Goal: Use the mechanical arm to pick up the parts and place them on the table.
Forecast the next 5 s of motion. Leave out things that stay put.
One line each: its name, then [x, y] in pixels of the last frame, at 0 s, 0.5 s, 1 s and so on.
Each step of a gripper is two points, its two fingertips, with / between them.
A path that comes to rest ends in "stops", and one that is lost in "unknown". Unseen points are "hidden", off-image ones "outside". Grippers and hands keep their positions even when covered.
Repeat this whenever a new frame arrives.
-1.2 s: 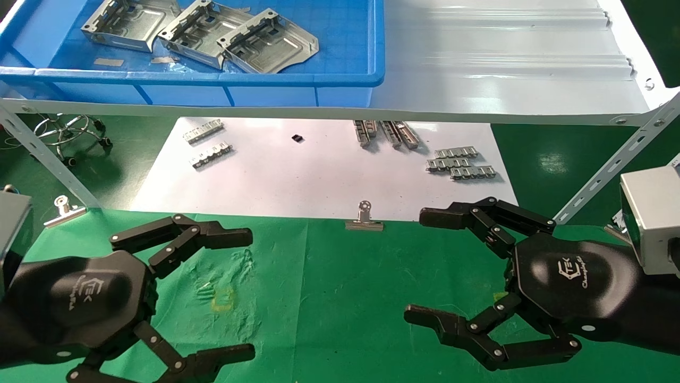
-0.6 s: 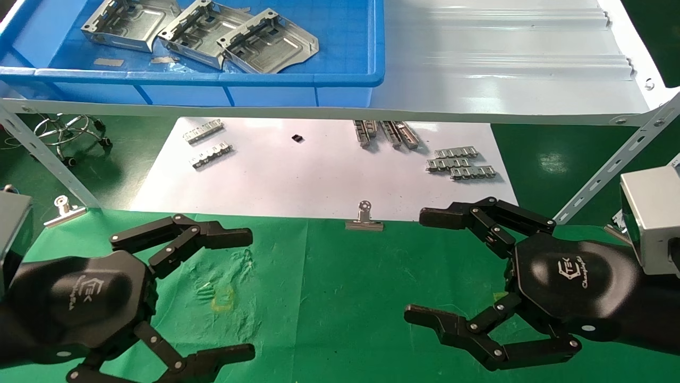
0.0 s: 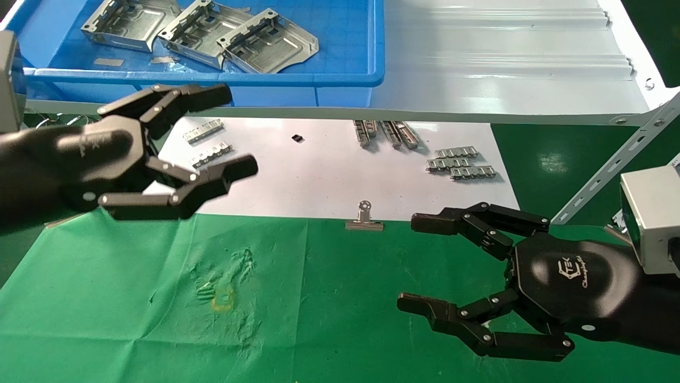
silver metal bracket: [206, 34] [206, 34] [206, 34] [206, 34] [201, 33] [204, 31] [213, 27] [219, 52] [218, 199] [219, 328] [211, 314]
robot's left gripper: [237, 175]/[218, 115] [219, 59]/[187, 23] [202, 37]/[169, 8] [195, 43]/[162, 20] [187, 39]/[162, 24] [175, 31]/[165, 25] [175, 4]/[169, 1] [195, 28]/[191, 20] [203, 179]/[203, 170] [207, 294]/[209, 285] [203, 294]/[204, 287]
robot's right gripper: [374, 306]/[385, 227] [367, 286]/[374, 240] [365, 268]/[368, 255] stops

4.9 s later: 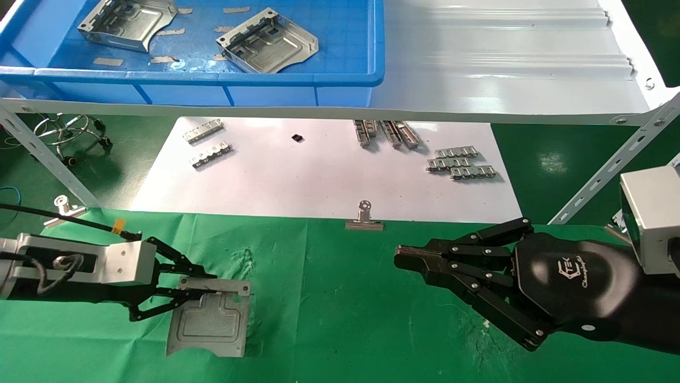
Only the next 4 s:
robot's left gripper: [202, 296]/[204, 288] [204, 292]/[205, 284] [207, 290]/[209, 275] [216, 305]/[218, 267] [228, 315]/[228, 256] [234, 324]/[234, 252] [234, 341]/[234, 257] [228, 363]/[232, 266] [228, 361]/[232, 265]
robot's right gripper: [366, 264]/[367, 259] [366, 264]/[367, 259] [366, 264]/[367, 259] [366, 264]/[367, 259] [365, 269]/[368, 254] [367, 288]/[375, 238] [375, 308]/[386, 226] [379, 314]/[390, 222] [379, 314]/[390, 222]

